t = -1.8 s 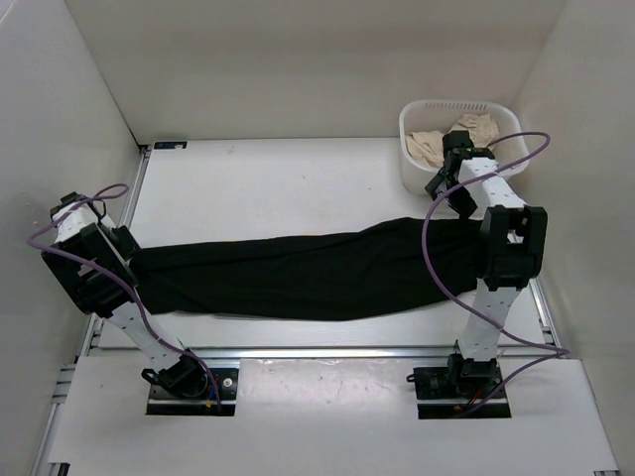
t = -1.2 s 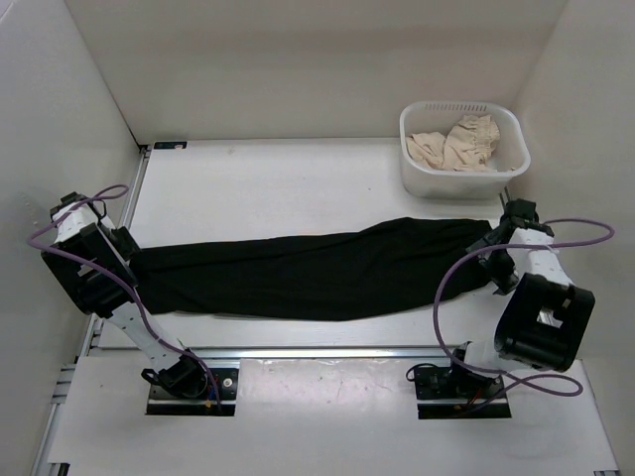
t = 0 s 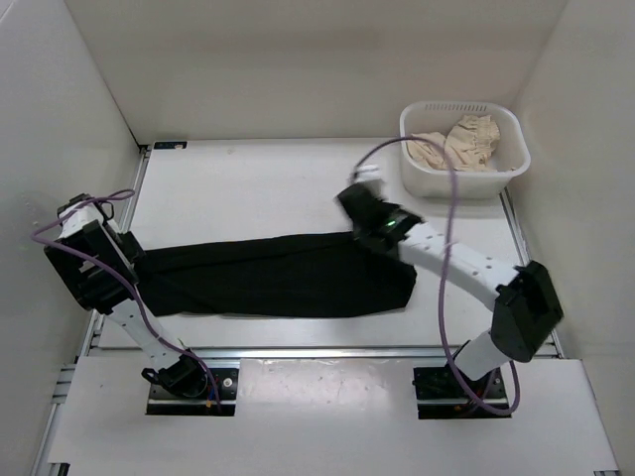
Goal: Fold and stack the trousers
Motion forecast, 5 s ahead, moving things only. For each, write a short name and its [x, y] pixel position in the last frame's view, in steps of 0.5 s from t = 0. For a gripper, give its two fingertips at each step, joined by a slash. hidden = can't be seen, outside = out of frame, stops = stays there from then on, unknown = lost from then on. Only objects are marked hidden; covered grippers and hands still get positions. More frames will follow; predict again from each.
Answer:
black trousers: [282, 277] [266, 278] [266, 279] [266, 279] [270, 280] [345, 272] [315, 281] [315, 281] [320, 283] [317, 282] [313, 281]
robot's left gripper: [127, 286]/[148, 273] [134, 282]/[156, 271] [133, 283]/[156, 271] [133, 285]/[156, 273] [130, 284]/[158, 270] [142, 272]/[170, 257] [170, 277]/[198, 265] [169, 268]/[197, 256] [245, 238]/[273, 241] [264, 279]/[264, 279] [261, 281]/[261, 281]
robot's right gripper: [367, 221]/[367, 221] [286, 280]/[286, 280] [255, 293]/[279, 266] [361, 274]/[392, 275] [376, 285]/[376, 285] [399, 217]/[399, 217] [277, 296]/[277, 296] [253, 299]/[268, 285] [316, 271]/[321, 269] [298, 297]/[298, 297] [288, 328]/[288, 328]

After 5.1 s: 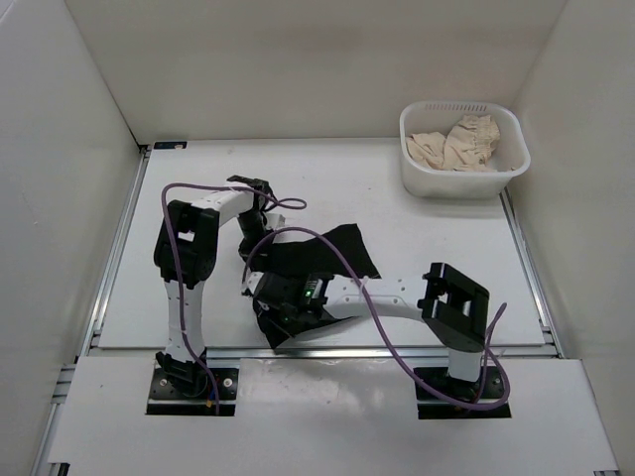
black trousers: [313, 281] [311, 280] [312, 279] [314, 272] [319, 267] [321, 265] [322, 260] [320, 262] [317, 263] [313, 262] [309, 262]
robot's left gripper: [262, 277]/[262, 277] [250, 259]/[273, 262] [247, 276]/[265, 281] [250, 246]/[273, 253] [229, 248]/[258, 255] [241, 301]/[250, 305] [246, 308]/[246, 308] [245, 266]/[271, 275] [254, 238]/[277, 237] [272, 236]/[272, 236] [260, 231]/[260, 231]
robot's right gripper: [286, 328]/[286, 328] [320, 275]/[327, 270] [363, 301]/[373, 301] [359, 307]/[373, 309] [365, 226]/[389, 235] [373, 239]/[375, 240] [377, 229]/[378, 231] [363, 221]/[386, 231] [375, 281]/[394, 289] [364, 288]/[380, 297] [374, 298]/[374, 298]

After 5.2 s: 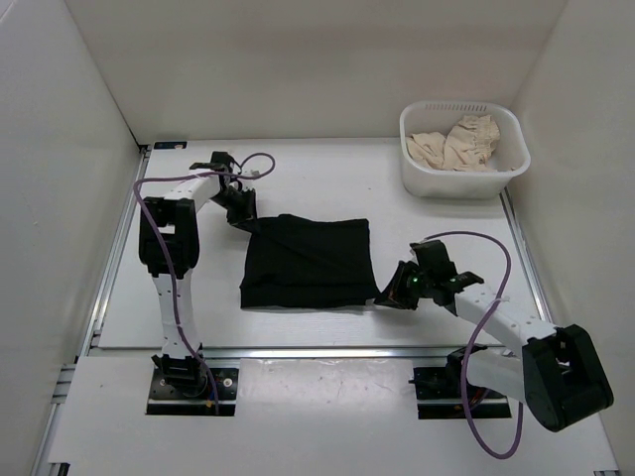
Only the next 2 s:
robot's left gripper: [260, 233]/[260, 233] [250, 233]/[262, 231] [223, 225]/[247, 219] [135, 272]/[167, 262] [125, 286]/[158, 273]
robot's right gripper: [376, 300]/[376, 300] [375, 312]/[386, 318] [379, 290]/[409, 297] [393, 267]/[426, 273] [396, 258]/[429, 263]

